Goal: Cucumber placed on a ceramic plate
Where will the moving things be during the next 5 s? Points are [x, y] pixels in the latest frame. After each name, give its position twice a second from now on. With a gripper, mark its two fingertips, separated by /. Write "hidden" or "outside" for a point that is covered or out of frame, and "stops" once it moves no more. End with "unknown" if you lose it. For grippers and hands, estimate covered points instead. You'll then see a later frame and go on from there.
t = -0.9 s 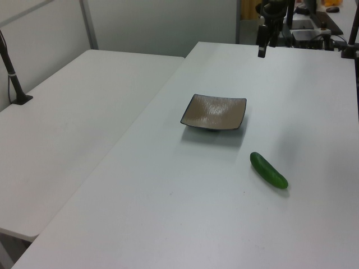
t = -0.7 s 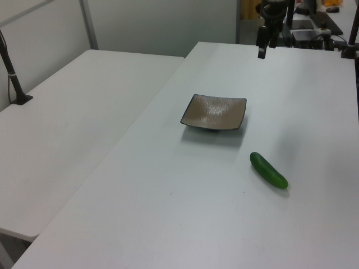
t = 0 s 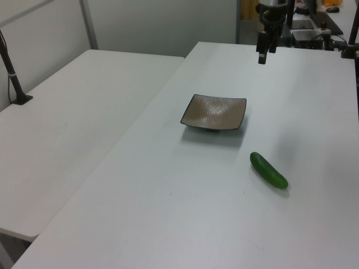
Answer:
green cucumber: [268, 171] [268, 171] [268, 171] [268, 171] [268, 171] [268, 171] [268, 171] [270, 168] [254, 149] [232, 115] [218, 112]
gripper: [272, 53]/[262, 63] [273, 53]/[262, 63] [273, 54]/[260, 64] [274, 78]/[259, 90] [276, 121]/[259, 135] [270, 146]/[248, 158] [276, 161]/[256, 175] [270, 167]/[261, 173] [251, 146]/[241, 151] [228, 110]/[218, 111] [219, 108]/[207, 108]

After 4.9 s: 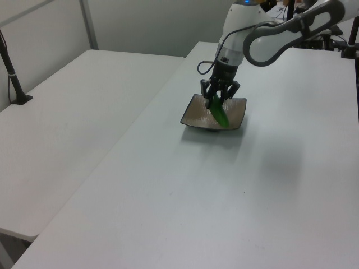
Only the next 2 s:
gripper: [219, 108]/[209, 108] [221, 99]/[199, 97] [236, 83]/[217, 90] [261, 76]/[251, 89] [267, 56]/[257, 69]

